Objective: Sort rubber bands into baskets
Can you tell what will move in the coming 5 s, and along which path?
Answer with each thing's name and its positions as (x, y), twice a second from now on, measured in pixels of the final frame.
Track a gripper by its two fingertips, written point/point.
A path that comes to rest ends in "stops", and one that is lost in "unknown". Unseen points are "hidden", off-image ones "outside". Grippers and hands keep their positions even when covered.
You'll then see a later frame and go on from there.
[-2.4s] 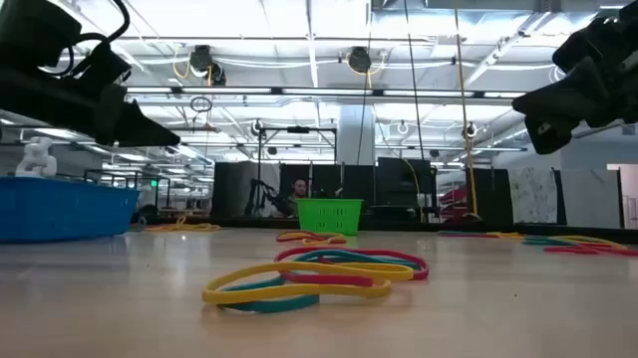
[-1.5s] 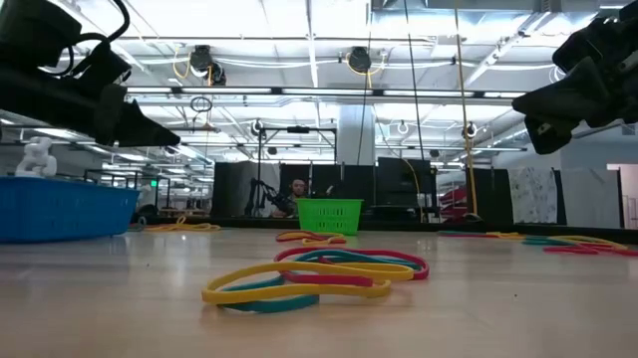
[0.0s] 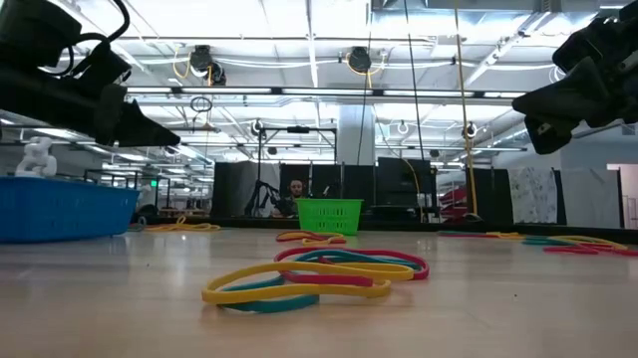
teal rubber band: hidden hidden hidden hidden hidden hidden hidden hidden hidden (588, 177) (419, 132)
robot's left gripper: (176, 143)/(178, 142) (178, 143)/(180, 137) (187, 81)/(183, 69) (216, 35)/(208, 23) (254, 41)/(247, 34) (246, 45)/(236, 39) (223, 64)/(212, 58) (223, 64)/(212, 58) (214, 90)/(201, 88) (217, 107)/(203, 103) (224, 85)/(214, 80)
robot's right gripper: (513, 107)/(513, 107) (509, 60)/(508, 60) (499, 49)/(499, 49) outside outside (493, 51)/(493, 51) outside outside outside (620, 164)/(619, 164) (400, 92)/(400, 92)

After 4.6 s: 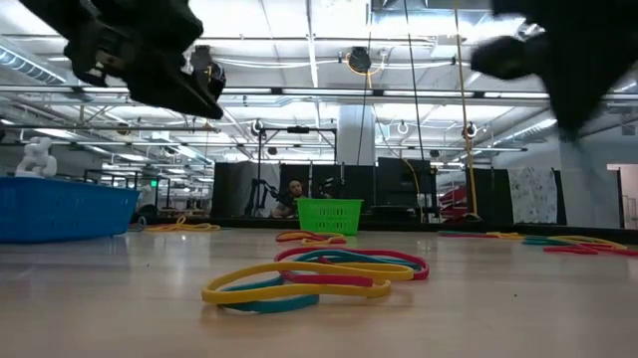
teal rubber band: (588, 177) (377, 121) (354, 140) (338, 187) hidden hidden hidden hidden hidden hidden hidden
teal rubber band: (312, 282) (312, 282) (312, 282) (312, 282) (312, 282) (312, 282) (312, 282) (312, 282) (312, 282) (321, 235) (333, 175)
robot's left gripper: (222, 117)/(211, 113) (222, 74)/(212, 69) (215, 54)/(208, 49) (215, 55)/(208, 49) (215, 56)/(207, 51) (214, 69)/(206, 63) (209, 47)/(195, 38) (222, 54)/(208, 45) (225, 94)/(212, 85) (216, 151)/(203, 143) (252, 128)/(249, 125)
robot's right gripper: (558, 136)/(558, 136) (377, 94)/(377, 94) (351, 118)/(351, 118) (334, 174)/(334, 174) (338, 179)/(341, 177) (356, 159)/(360, 161) (386, 126)/(376, 135) (379, 230)/(366, 224) (383, 248)/(370, 242) (389, 288)/(377, 281) (353, 228)/(353, 228)

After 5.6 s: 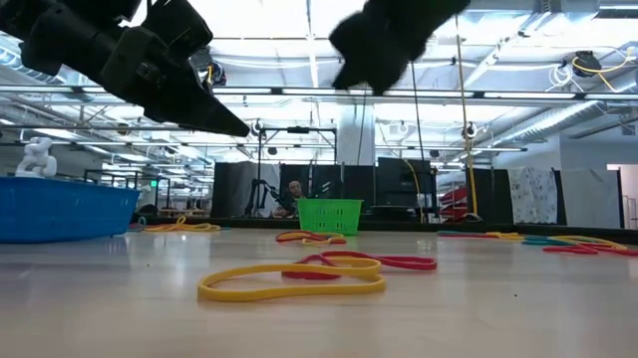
teal rubber band: (347, 103) (326, 76) (332, 136) (337, 175) (338, 196) hidden hidden hidden hidden hidden hidden
teal rubber band: (549, 241) (549, 241) (549, 241) (549, 241) (549, 241) (549, 241) (549, 241) (549, 241) (548, 240) (529, 221) (484, 149)
yellow rubber band: (588, 242) (588, 242) (588, 242) (588, 242) (588, 242) (588, 242) (588, 242) (588, 242) (588, 242) (561, 234) (472, 201)
robot's left gripper: (249, 131)/(245, 129) (230, 160)/(226, 161) (214, 91)/(212, 92) (186, 32)/(183, 28) (178, 35)/(175, 31) (178, 37)/(174, 33) (176, 41)/(172, 36) (179, 44)/(174, 39) (185, 51)/(181, 46) stops
robot's right gripper: (338, 83)/(338, 83) (333, 55)/(333, 55) (334, 117)/(334, 117) (333, 164)/(333, 164) (335, 179)/(335, 179) (342, 172)/(348, 169) (427, 177)/(430, 175) (516, 203)/(518, 203) (534, 246)/(535, 246) (504, 221)/(504, 221) (455, 118)/(455, 118)

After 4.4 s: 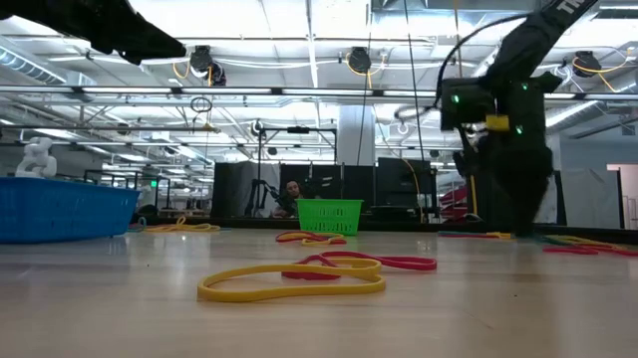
teal rubber band: (542, 238) (474, 152) (525, 139) (568, 140) (592, 162) (585, 174) (523, 220) (487, 251) stops
yellow rubber band: (585, 242) (465, 206) (500, 181) (542, 198) (583, 221) (601, 225) (569, 241) (546, 251) stops
robot's right gripper: (521, 236)/(521, 236) (458, 136)/(458, 137) (487, 80)/(487, 80) (575, 134)/(575, 134) (611, 161)/(611, 161) (606, 165)/(606, 165) (516, 127)/(517, 136) (483, 144)/(481, 160) (501, 221)/(479, 226) (524, 271)/(507, 268) (501, 173)/(501, 173)

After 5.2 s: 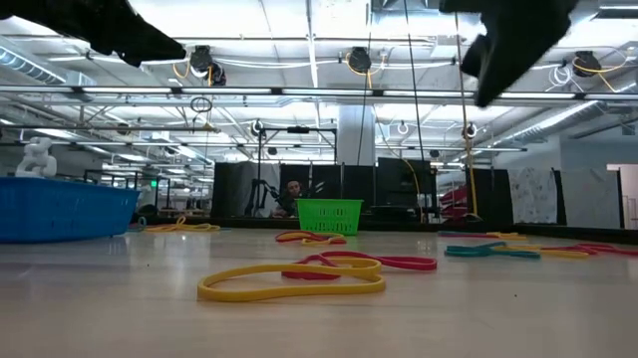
teal rubber band: (491, 251) (491, 251) (491, 251) (490, 233) (479, 171) (451, 62) (479, 48) (462, 52) (445, 55) stops
yellow rubber band: (546, 251) (546, 251) (546, 251) (544, 249) (512, 227) (427, 152) (498, 136) (459, 142) (419, 149) (450, 158) (445, 155)
robot's left gripper: (185, 53)/(181, 49) (185, 54)/(181, 50) (186, 57)/(182, 53) (187, 58)/(183, 54) (187, 59)/(183, 55) (187, 59)/(183, 55) (224, 28)/(217, 21) (285, 29)/(282, 23) (375, 68)/(378, 63) (418, 116)/(425, 117) (428, 150)/(441, 152)
robot's right gripper: (481, 105)/(481, 105) (478, 181)/(475, 181) (505, 257)/(492, 249) (506, 264)/(506, 264) (479, 95)/(479, 95) (472, 3)/(472, 3) outside outside outside stops

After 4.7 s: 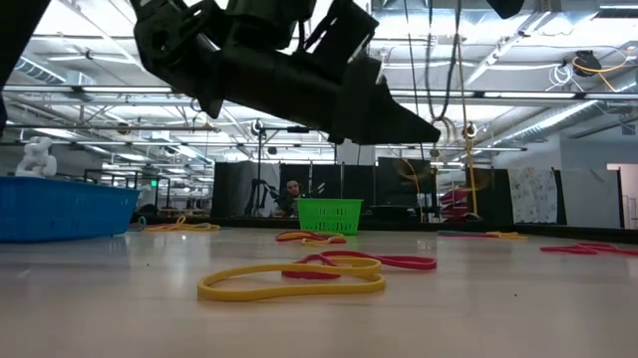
teal rubber band: (444, 56) (447, 54) (438, 55) (456, 72) (478, 89) (481, 67) hidden hidden (451, 22) (434, 57) (374, 100)
yellow rubber band: (444, 157) (446, 153) (424, 145) hidden hidden (380, 82) (500, 156) (568, 215) (559, 246) stops
robot's left gripper: (432, 133)/(440, 134) (429, 156)/(436, 157) (413, 145)/(413, 145) (348, 1)/(348, 1) outside (376, 13)/(376, 13) (485, 80)/(485, 80) (531, 135)/(538, 135) (398, 211)/(395, 217) (244, 152)/(229, 157) (207, 88)/(198, 86)
robot's right gripper: outside outside outside (492, 56)/(492, 56) (500, 97)/(500, 97) (458, 23)/(458, 23) outside outside outside (431, 9)/(431, 9) (374, 60)/(374, 60)

